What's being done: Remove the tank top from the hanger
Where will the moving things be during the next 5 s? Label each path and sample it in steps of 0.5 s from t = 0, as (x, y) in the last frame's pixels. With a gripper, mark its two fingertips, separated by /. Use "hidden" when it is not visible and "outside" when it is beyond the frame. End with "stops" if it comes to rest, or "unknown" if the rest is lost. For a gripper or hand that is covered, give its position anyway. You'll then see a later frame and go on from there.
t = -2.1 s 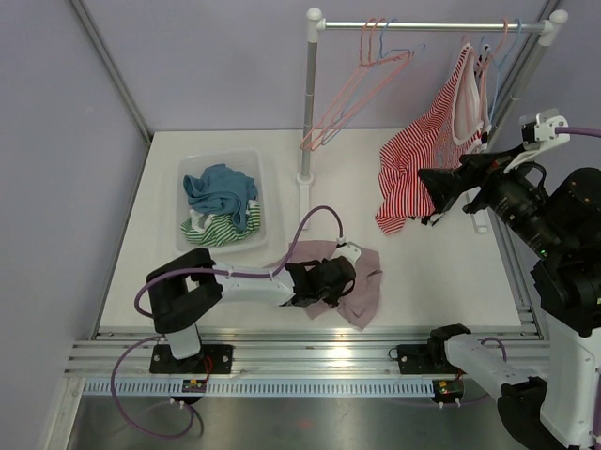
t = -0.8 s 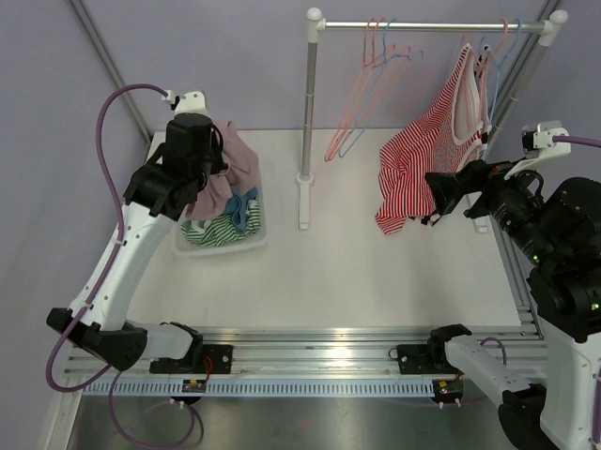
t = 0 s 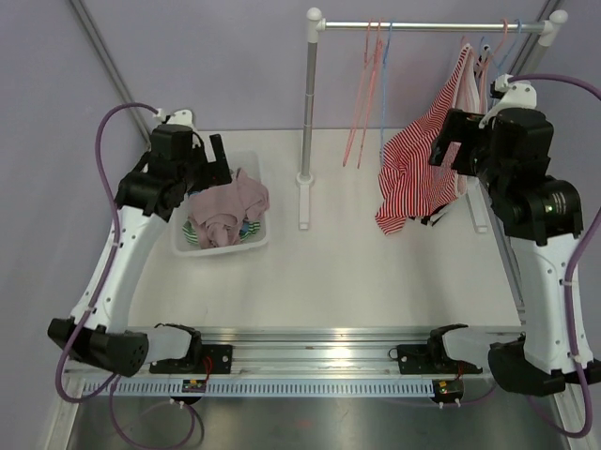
red and white striped tank top: (430, 152) (430, 152) (430, 152) (432, 147) (432, 148) (432, 149) (432, 149) (433, 147) (432, 169) (431, 203) (417, 237)
pink hanger: (480, 98) (480, 98) (480, 98) (478, 95) (477, 96) (477, 97) (477, 97) (478, 92) (472, 124) (461, 175) (438, 209)
robot's left gripper: (191, 177)/(227, 170) (219, 227)/(250, 233) (226, 243)/(254, 256) (229, 244)/(256, 258) (231, 245)/(258, 259) (232, 245)/(259, 260) (233, 246)/(259, 260) (234, 246)/(260, 261) (231, 243)/(258, 257) (227, 182)/(259, 197) (315, 182)/(346, 216)
robot's right gripper: (436, 143)/(479, 149) (465, 109)/(503, 116) (469, 96)/(493, 99) (473, 101)/(480, 102) (471, 101)/(481, 102) (471, 99)/(485, 101) (471, 104)/(478, 105) (472, 98)/(472, 98) (478, 100)/(478, 100) (457, 189)/(457, 189) (448, 243)/(448, 243)

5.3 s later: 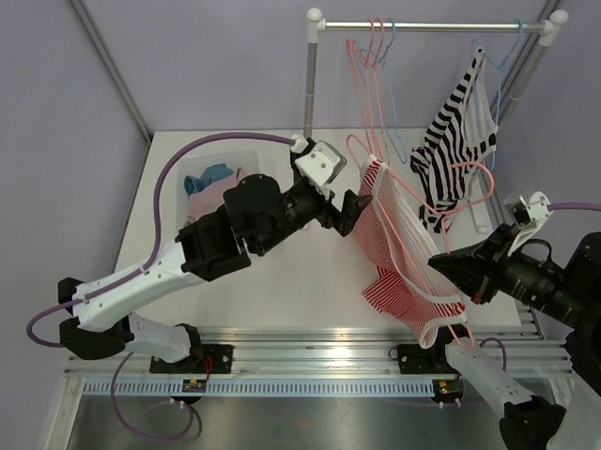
red and white striped tank top: (406, 260) (394, 257) (346, 231) (340, 258) (329, 278) (315, 282) (310, 284) stops
pink hanger: (423, 229) (413, 225) (376, 219) (356, 182) (406, 143) (443, 118) (437, 97) (420, 81) (402, 91) (395, 94) (395, 94)
robot's left gripper: (338, 165)/(371, 195) (360, 174)/(361, 175) (258, 145)/(258, 145) (275, 187)/(275, 187) (281, 238)/(281, 238) (264, 227)/(269, 229) (256, 219)/(287, 236) (232, 238)/(262, 256) (241, 244)/(271, 261) (277, 259)/(306, 276) (302, 272)/(329, 291)
robot's right gripper: (432, 255)/(432, 255) (421, 250)/(421, 250) (388, 244)/(388, 244) (375, 231)/(375, 231) (397, 161)/(397, 161) (438, 174)/(438, 174) (428, 118)/(428, 118) (411, 90)/(411, 90) (399, 101)/(399, 101) (387, 106)/(394, 106) (404, 103)/(444, 103)

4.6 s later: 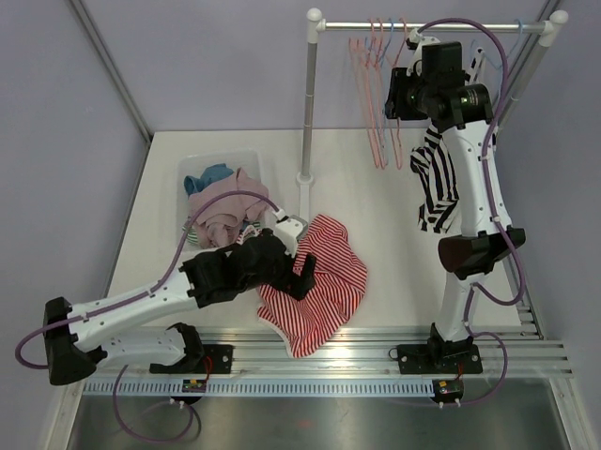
mauve tank top: (228, 207) (228, 207) (228, 207) (228, 207) (228, 207) (228, 207) (231, 210) (239, 212) (246, 213) stops
red and white striped tank top: (310, 284) (310, 284) (312, 286) (302, 283) (271, 232) (217, 177) (217, 195) (222, 202) (228, 201) stops
pink hanger: (395, 94) (394, 94) (383, 88) (389, 87) (386, 88) (389, 90) (391, 92) (392, 93) stops
clear plastic laundry basket: (221, 202) (221, 202) (221, 202) (221, 202) (221, 202) (221, 202) (222, 202) (228, 202) (233, 202) stops
robot's left gripper: (286, 263)/(314, 281) (305, 274)/(332, 294) (324, 290)/(329, 294) (318, 281)/(318, 281) (263, 206)/(263, 206) (206, 130)/(206, 130) (209, 173)/(210, 173) (226, 198)/(231, 198) (218, 191)/(245, 187) (190, 156)/(223, 150) (176, 223)/(210, 219)
robot's right gripper: (385, 111)/(401, 111) (417, 108)/(459, 107) (411, 170)/(447, 159) (423, 185)/(460, 172) (425, 185)/(463, 174) (420, 185)/(457, 176) (411, 187)/(446, 178) (405, 188)/(440, 180) (412, 181)/(449, 177) (452, 149)/(498, 155) (470, 107)/(512, 115)

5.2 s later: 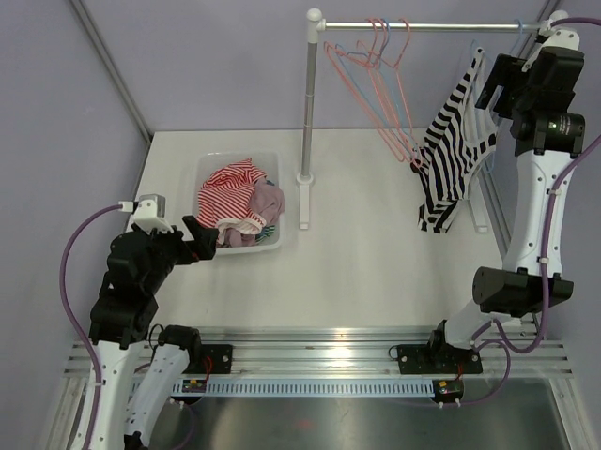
black and white striped tank top: (454, 148) (454, 148) (449, 148) (449, 145) (456, 146) (454, 171) (445, 209) (419, 232) (399, 237) (387, 236) (356, 223)
blue hanger: (492, 94) (492, 94) (481, 94) (480, 86) (492, 77) (495, 106) (484, 151) (440, 179) (411, 187) (404, 191) (389, 191)
robot's left gripper: (183, 232)/(216, 229) (192, 236)/(225, 235) (195, 236)/(228, 236) (196, 236)/(229, 236) (196, 236)/(229, 237) (198, 234)/(230, 235) (214, 192)/(248, 203) (261, 149)/(293, 176) (313, 146)/(348, 172) (330, 146)/(336, 150) (283, 143)/(283, 143)
robot's right gripper: (486, 95)/(525, 103) (484, 101)/(497, 103) (483, 103)/(483, 103) (483, 91)/(483, 91) (497, 77)/(497, 77) (499, 109)/(499, 109) (497, 161)/(497, 161) (458, 184)/(458, 184) (429, 178)/(429, 178) (428, 189)/(428, 189) (412, 191)/(412, 191)

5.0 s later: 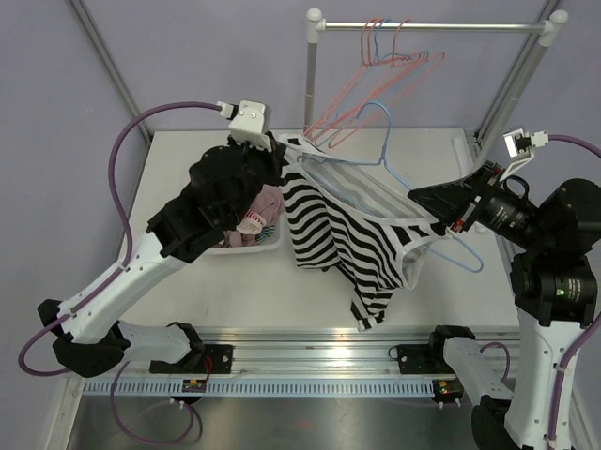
black and white striped tank top: (357, 223) (340, 228) (357, 249) (376, 260) (370, 266) (358, 273) (345, 282) stops
blue hanger: (390, 190) (376, 198) (381, 176) (427, 121) (449, 129) (469, 144) (458, 132) (448, 101) (437, 82) (419, 85) (411, 93)
robot's left gripper: (283, 143)/(283, 143) (266, 142)/(266, 142) (299, 179)/(299, 179) (328, 237)/(328, 237) (302, 260)/(302, 260) (301, 249)/(301, 249) (294, 222)/(310, 229) (272, 222)/(304, 236) (270, 231)/(302, 245) (273, 234)/(305, 249) (300, 247)/(330, 267)
robot's right gripper: (412, 191)/(412, 191) (408, 206)/(408, 206) (417, 192)/(417, 192) (452, 165)/(452, 165) (487, 147)/(487, 147) (497, 143)/(497, 143) (468, 141)/(468, 141) (461, 103)/(461, 103) (442, 83)/(442, 83) (426, 89)/(426, 89) (426, 93)/(463, 92)

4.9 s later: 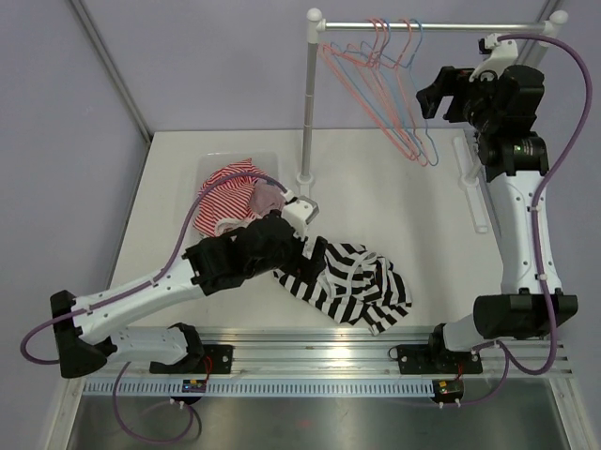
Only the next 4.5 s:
black and white striped tank top: (345, 283) (345, 283) (353, 286) (344, 287) (317, 222) (237, 166) (237, 190) stops
robot's left gripper: (295, 244)/(324, 263) (327, 260)/(352, 282) (344, 279)/(364, 301) (348, 287)/(349, 287) (310, 221)/(311, 221) (229, 156)/(230, 156) (239, 195)/(240, 195) (232, 197)/(253, 193) (194, 164)/(228, 156) (132, 215)/(174, 207)
robot's right gripper: (420, 94)/(455, 92) (434, 148)/(472, 143) (416, 205)/(448, 188) (425, 222)/(459, 198) (425, 225)/(459, 203) (424, 225)/(457, 204) (416, 227)/(447, 208) (415, 232)/(444, 211) (421, 221)/(453, 211) (439, 219)/(478, 221)

